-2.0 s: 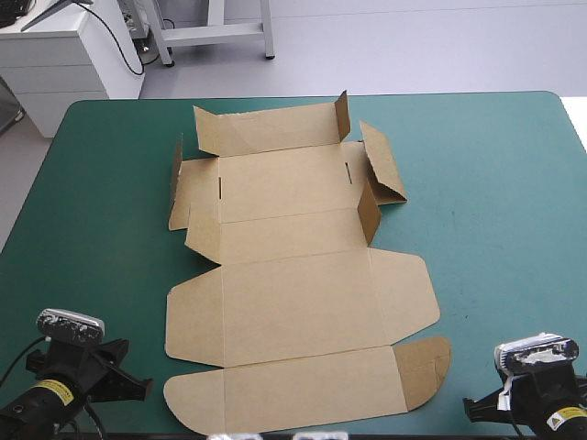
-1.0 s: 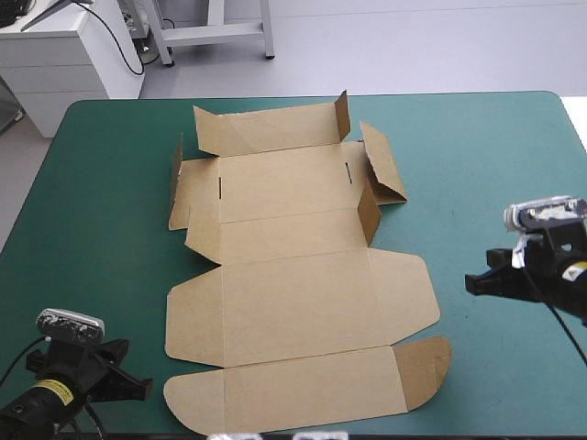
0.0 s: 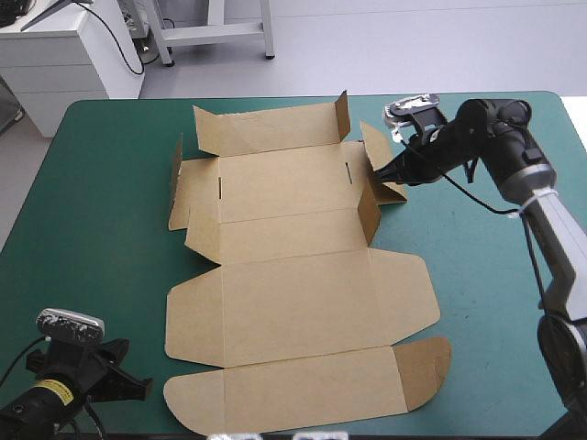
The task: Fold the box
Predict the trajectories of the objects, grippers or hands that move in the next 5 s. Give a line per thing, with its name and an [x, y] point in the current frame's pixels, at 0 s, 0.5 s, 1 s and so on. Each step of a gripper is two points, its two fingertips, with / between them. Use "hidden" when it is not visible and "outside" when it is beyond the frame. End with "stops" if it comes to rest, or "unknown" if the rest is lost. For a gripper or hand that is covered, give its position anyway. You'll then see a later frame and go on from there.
brown cardboard box: [297, 269] [297, 269] [297, 269] [300, 271] [306, 276] [316, 281] [320, 282] [306, 292] [295, 311] stops
right gripper: [404, 180]/[413, 178] [370, 193]/[393, 188] [365, 207]/[385, 201] [363, 217]/[378, 213] [367, 222]/[373, 220] [368, 212]/[373, 210] [365, 207]/[371, 202] [332, 206]/[334, 200] [297, 218]/[297, 210] [312, 218]/[312, 205] [377, 207]/[381, 198]

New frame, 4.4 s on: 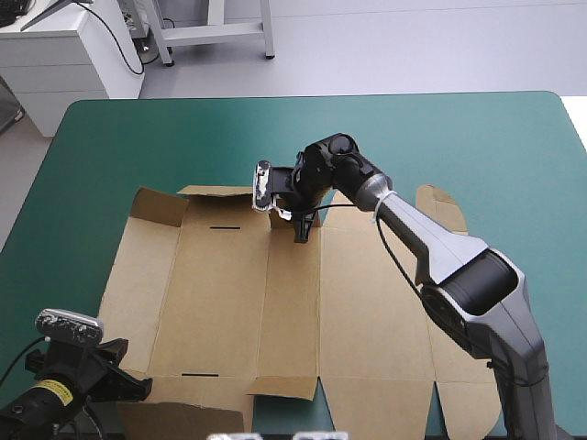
left gripper: [119, 344]/[126, 346] [119, 342]/[125, 343] [119, 339]/[125, 341] [118, 337]/[125, 339] [111, 288]/[117, 290] [93, 266]/[99, 269] [71, 274]/[79, 279] [82, 277]/[94, 279] [107, 292]/[124, 288] [130, 309]/[147, 301] [140, 310]/[150, 305]
right gripper: [295, 221]/[295, 206] [361, 210]/[364, 200] [427, 199]/[432, 193] [492, 188]/[500, 186] [489, 217]/[496, 216] [492, 243]/[499, 241] [497, 254]/[504, 252] [493, 252]/[500, 250] stops

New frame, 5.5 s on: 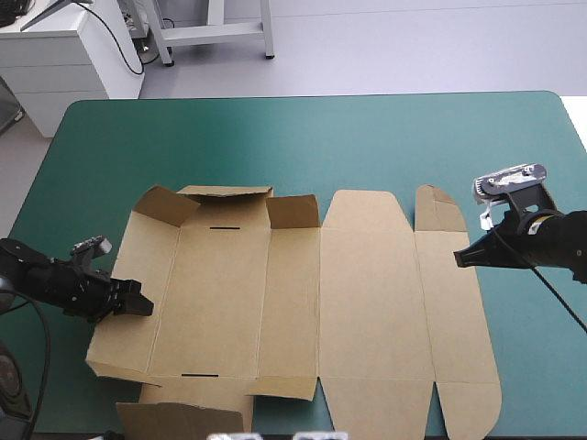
brown cardboard box: [297, 311] [295, 301] [313, 272] [311, 270] [302, 283] [313, 281] [315, 284] [316, 289] stops
left gripper: [149, 312]/[153, 308] [145, 288]/[149, 284] [165, 214]/[170, 216] [216, 164]/[219, 170] [260, 155]/[261, 162] [281, 150]/[281, 158] [285, 159]/[285, 167] [285, 170]/[285, 178] [285, 181]/[285, 188] stops
right gripper: [492, 251]/[499, 249] [492, 251]/[499, 249] [492, 251]/[499, 249] [492, 251]/[499, 249] [490, 251]/[498, 249] [488, 250]/[495, 248] [480, 227]/[487, 225] [471, 201]/[479, 199] [462, 174]/[469, 173] [438, 163]/[445, 162] [435, 177]/[442, 176]

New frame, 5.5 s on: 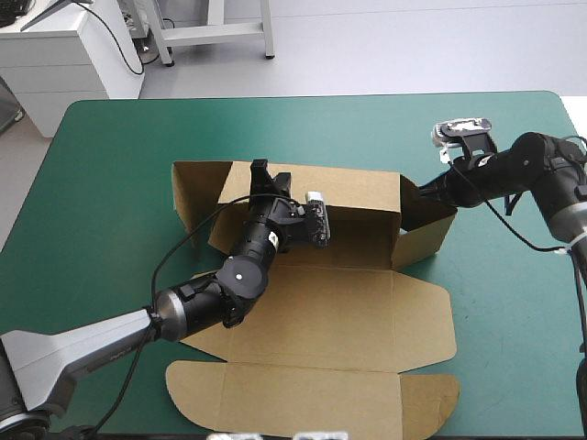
brown cardboard box: [314, 292] [315, 289] [318, 286] [322, 284] [324, 282] [326, 289] [323, 289] [320, 290] stops
left gripper: [283, 178]/[283, 185] [279, 172]/[279, 179] [276, 167]/[277, 175] [279, 162]/[279, 169] [286, 157]/[286, 165] [293, 167]/[293, 174] stops
right gripper: [435, 196]/[441, 194] [441, 186]/[447, 184] [447, 177]/[453, 175] [451, 172]/[457, 170] [453, 170]/[460, 168] [452, 172]/[458, 170] [444, 185]/[450, 183] [434, 206]/[439, 203] [423, 227]/[428, 223] [407, 243]/[411, 240] [393, 227]/[398, 223]

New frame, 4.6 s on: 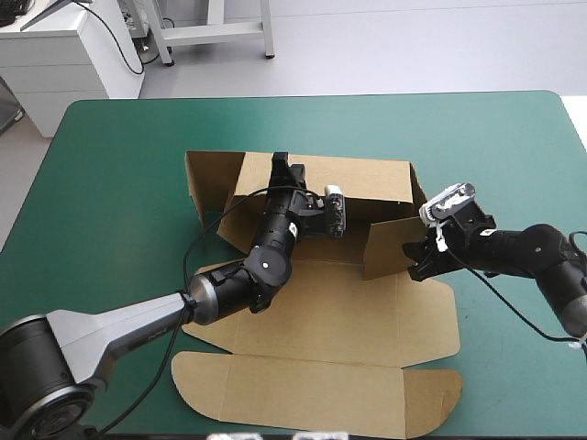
brown cardboard box: [316, 291] [316, 290] [316, 287] [316, 287] [318, 286] [318, 285] [319, 288] [319, 291] [321, 295] [331, 301] [340, 307]
left gripper: [297, 170]/[297, 177] [295, 169]/[295, 176] [294, 169]/[294, 176] [294, 169]/[294, 176] [291, 168]/[291, 175] [288, 167]/[288, 174] [298, 174]/[297, 191] [310, 183]/[308, 212] [298, 189]/[297, 224] [193, 179]/[196, 198] [88, 169]/[95, 172]
right gripper: [403, 247]/[406, 244] [391, 220]/[396, 217] [397, 209]/[402, 205] [397, 209]/[402, 205] [396, 207]/[407, 199] [393, 206]/[401, 200] [391, 206]/[399, 201] [389, 208]/[397, 202] [389, 209]/[397, 204] [392, 208]/[400, 205] [396, 207]/[404, 205]

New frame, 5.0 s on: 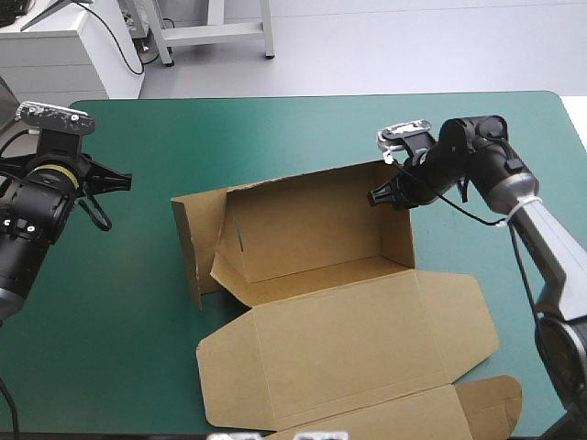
brown cardboard box: [340, 307] [343, 302] [342, 298] [341, 297] [342, 296] [344, 287] [346, 257] [348, 226] [338, 218] [325, 214] [317, 212]
left gripper: [88, 169]/[94, 171] [101, 186]/[107, 189] [106, 194]/[112, 196] [107, 194]/[113, 197] [108, 195]/[114, 197] [114, 192]/[121, 195] [138, 178]/[143, 183] [162, 165]/[166, 170] [184, 160]/[187, 165] [205, 155]/[207, 161] [216, 153]/[218, 159]
right gripper: [396, 207]/[404, 205] [397, 195]/[407, 194] [400, 174]/[421, 171] [401, 186]/[426, 182] [393, 218]/[413, 213] [399, 211]/[407, 209] [421, 180]/[429, 178] [443, 149]/[451, 148] [429, 141]/[437, 140] [408, 138]/[417, 137] [397, 137]/[405, 136]

